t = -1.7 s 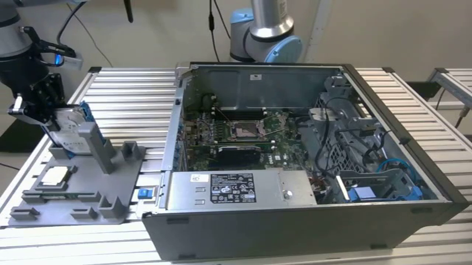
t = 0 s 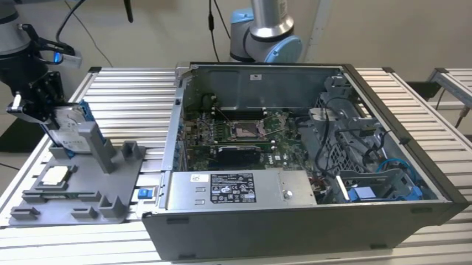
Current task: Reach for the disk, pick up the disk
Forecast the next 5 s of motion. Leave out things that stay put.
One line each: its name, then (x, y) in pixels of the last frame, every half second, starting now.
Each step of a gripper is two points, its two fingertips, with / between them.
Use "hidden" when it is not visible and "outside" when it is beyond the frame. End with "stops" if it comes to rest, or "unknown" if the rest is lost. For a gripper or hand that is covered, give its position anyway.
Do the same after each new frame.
hard disk in blue caddy: (75, 130) (74, 128) (72, 125) (70, 123) (69, 120) (67, 117) (66, 113) (63, 109) (60, 105) (56, 99) (52, 93)
gripper: (59, 125)/(59, 125) (57, 123)/(57, 123) (56, 121)/(56, 121) (54, 118)/(54, 118) (52, 115)/(52, 115) (50, 112)/(50, 112) (48, 108)/(48, 108) (46, 105)/(46, 105) (43, 101)/(43, 101) (39, 95)/(39, 95) (35, 89)/(35, 89)

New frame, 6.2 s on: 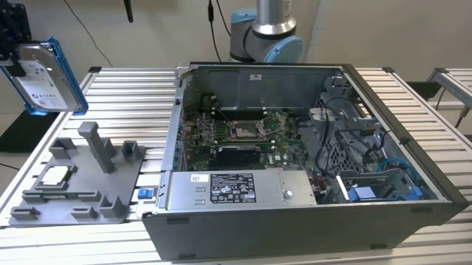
hard disk in blue caddy: (41, 78) (36, 71) (32, 63) (28, 56) (24, 49) (21, 41) (18, 36) (16, 31) (13, 27) (15, 26) (20, 26)
gripper: (24, 72)/(24, 72) (20, 65)/(20, 65) (15, 58)/(15, 58) (12, 52)/(12, 52) (10, 47)/(10, 47) (2, 34)/(2, 34) outside outside outside outside outside

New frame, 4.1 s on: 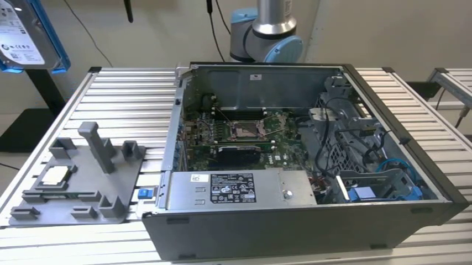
hard disk in blue caddy: (13, 26) (15, 26) (21, 26) (31, 26) (39, 26) (47, 26) (53, 26) (60, 26) (66, 26) (73, 26) (79, 26)
gripper: outside outside outside (10, 17)/(10, 17) (19, 17)/(19, 17) (27, 17)/(27, 17) (34, 17)/(34, 17) (41, 17)/(41, 17) (48, 17)/(48, 17) (55, 17)/(55, 17) (61, 17)/(61, 17)

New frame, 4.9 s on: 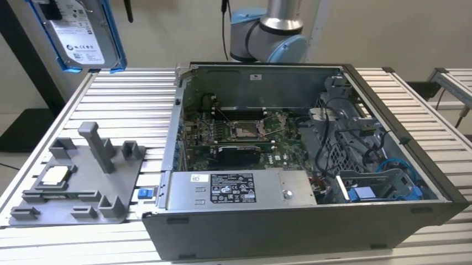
hard disk in blue caddy: (78, 26) (84, 26) (90, 26) (97, 26) (103, 26) (110, 26) (117, 26) (124, 26) (130, 26) (136, 26) (141, 26)
gripper: (60, 17)/(60, 17) (66, 17)/(66, 17) (73, 17)/(73, 17) (80, 17)/(80, 17) (87, 17)/(87, 17) (94, 18)/(94, 18) (101, 18)/(101, 18) (108, 18)/(108, 18) (115, 18)/(115, 18) (121, 18)/(121, 18) (127, 18)/(127, 18)

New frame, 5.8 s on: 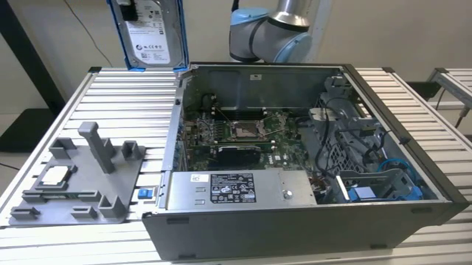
hard disk in blue caddy: (150, 26) (156, 26) (162, 26) (169, 26) (175, 26) (182, 26) (189, 26) (197, 26) (207, 26) (218, 26) (230, 26)
gripper: (136, 18)/(136, 18) (142, 18)/(142, 18) (148, 18)/(148, 18) (155, 18)/(155, 18) (162, 18)/(162, 18) (167, 18)/(167, 18) (175, 18)/(175, 18) (184, 19)/(184, 19) (193, 19)/(193, 19) (204, 19)/(204, 19) (217, 20)/(217, 20)

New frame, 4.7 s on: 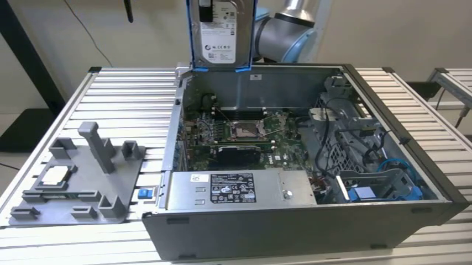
hard disk in blue caddy: (222, 26) (235, 26) (249, 26) (262, 26) (275, 27) (288, 27) (301, 27) (314, 27) (327, 27) (339, 27) (351, 27)
gripper: (209, 19)/(209, 19) (223, 20)/(223, 20) (236, 20)/(236, 20) (249, 21)/(249, 21) (263, 21)/(263, 21) (276, 21)/(276, 21) (288, 22)/(288, 22) (301, 22)/(301, 22) (314, 23)/(314, 23) (326, 23)/(326, 23) (338, 23)/(338, 23)

